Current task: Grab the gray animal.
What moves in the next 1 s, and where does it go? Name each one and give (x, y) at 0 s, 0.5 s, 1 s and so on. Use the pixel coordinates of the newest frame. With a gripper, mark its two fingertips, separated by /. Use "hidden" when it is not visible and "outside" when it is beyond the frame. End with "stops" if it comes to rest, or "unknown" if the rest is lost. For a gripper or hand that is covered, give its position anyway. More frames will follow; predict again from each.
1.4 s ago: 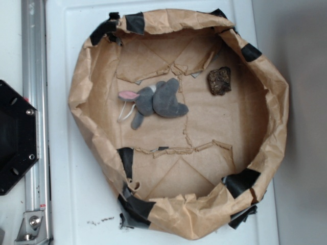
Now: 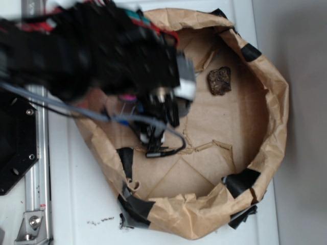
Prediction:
gray plush bunny: (156, 101) (156, 105) (174, 100)
black robot gripper: (153, 129)/(159, 76) (154, 123)/(159, 87) (171, 113)/(175, 86)

